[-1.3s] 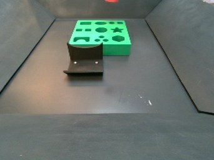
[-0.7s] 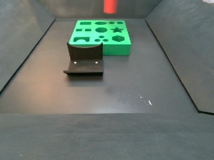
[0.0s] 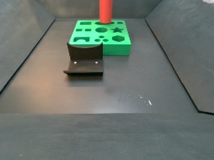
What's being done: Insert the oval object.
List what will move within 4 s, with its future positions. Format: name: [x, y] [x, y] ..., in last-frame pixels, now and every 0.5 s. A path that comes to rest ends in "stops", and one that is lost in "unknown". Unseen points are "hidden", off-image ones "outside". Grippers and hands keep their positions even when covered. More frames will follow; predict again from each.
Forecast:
red oval peg: [106, 12] [103, 12] [101, 12] stops

